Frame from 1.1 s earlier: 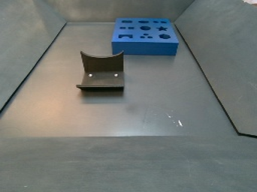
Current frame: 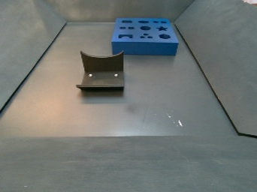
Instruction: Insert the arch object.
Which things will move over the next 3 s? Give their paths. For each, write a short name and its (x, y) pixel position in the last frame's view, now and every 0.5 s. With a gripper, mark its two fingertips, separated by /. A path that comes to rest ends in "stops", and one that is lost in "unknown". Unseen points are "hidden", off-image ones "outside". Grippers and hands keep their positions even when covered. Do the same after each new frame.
orange arch block: hidden (128, 1) (130, 5) (129, 12) (128, 20) (127, 24) (125, 29)
robot gripper: outside outside outside (129, 7)/(129, 5) (128, 17)/(128, 14) (126, 22)/(126, 18) (125, 27)/(125, 23)

